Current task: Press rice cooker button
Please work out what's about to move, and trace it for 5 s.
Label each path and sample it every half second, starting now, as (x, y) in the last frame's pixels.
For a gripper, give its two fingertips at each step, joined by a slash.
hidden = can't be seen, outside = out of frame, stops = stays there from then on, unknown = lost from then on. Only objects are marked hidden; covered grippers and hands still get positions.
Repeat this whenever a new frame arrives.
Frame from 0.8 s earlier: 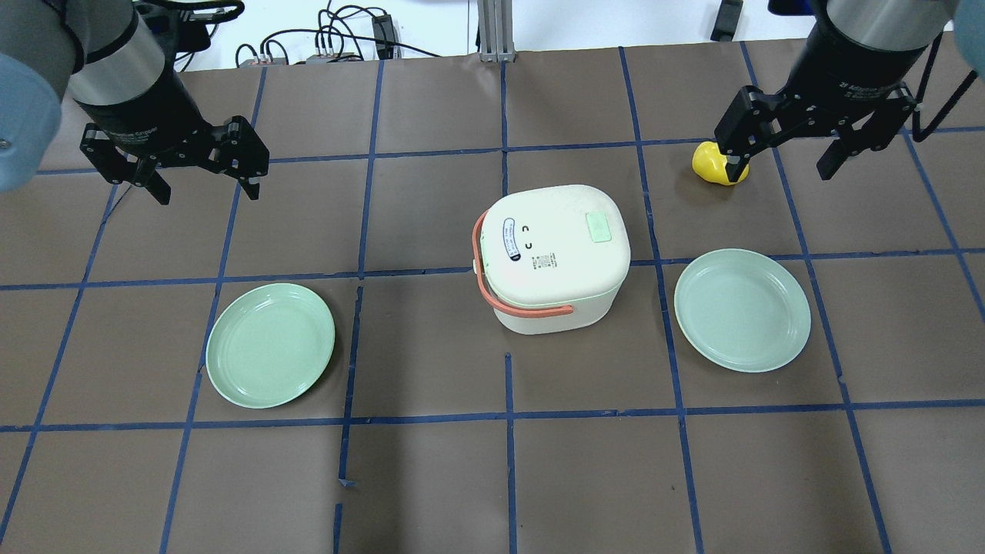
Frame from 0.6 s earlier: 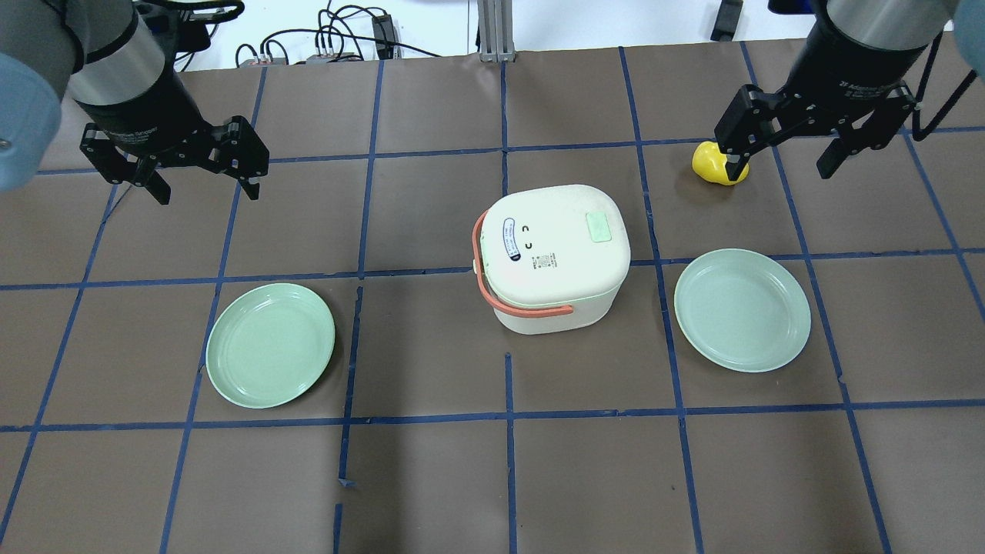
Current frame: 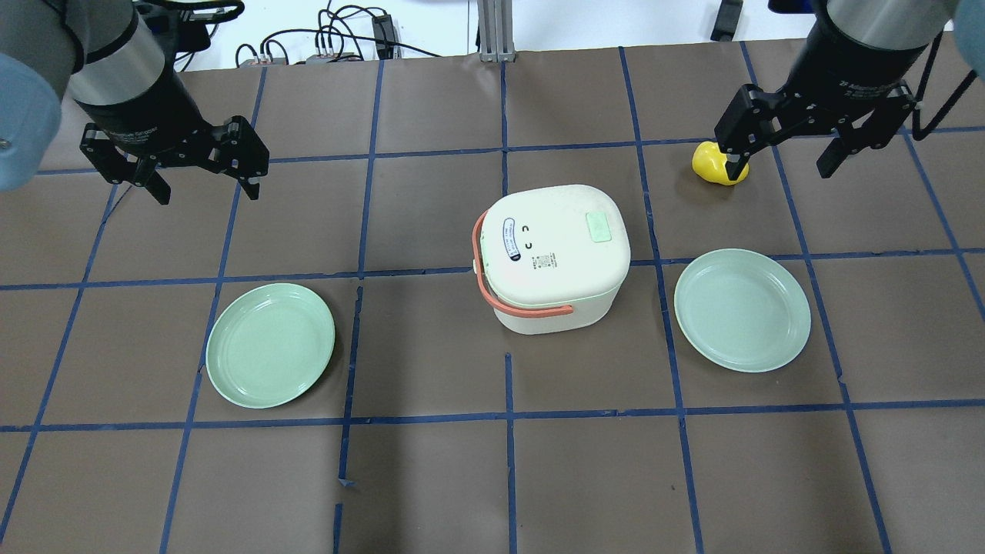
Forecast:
robot's right gripper: (734, 173)/(820, 171) (734, 171)/(819, 169) (733, 171)/(819, 169) (734, 172)/(819, 169) (730, 172)/(815, 168) (703, 171)/(774, 167) (631, 173)/(689, 168) (629, 199)/(645, 198) (612, 199)/(617, 199) (597, 203)/(604, 203) (597, 210)/(603, 210)

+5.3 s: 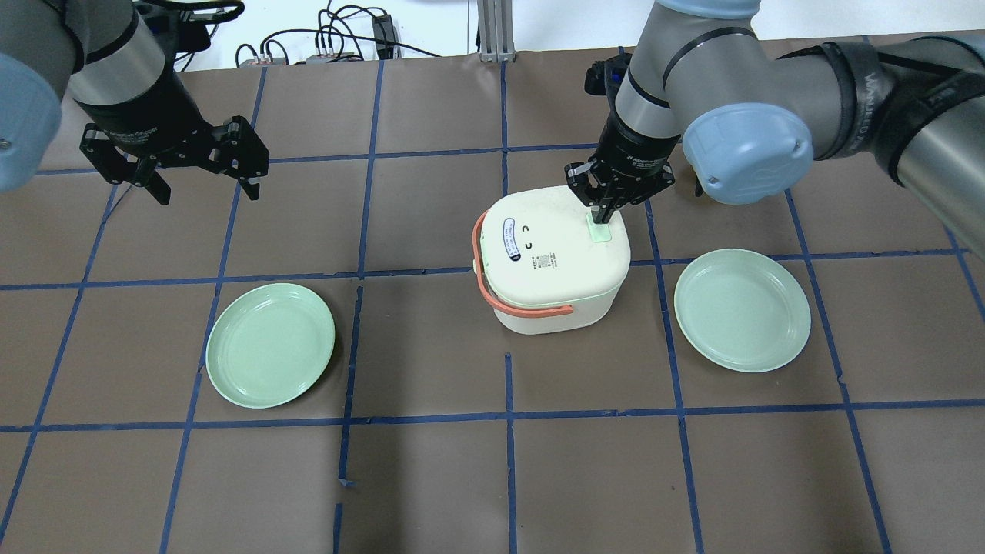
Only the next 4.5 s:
robot's right gripper: (598, 216)/(604, 216) (597, 218)/(603, 218) (596, 220)/(602, 219) (598, 213)/(604, 213) (602, 189)/(620, 190) (631, 139)/(708, 133) (677, 132)/(762, 119) (700, 139)/(784, 123) (691, 162)/(774, 149) (689, 166)/(772, 153)

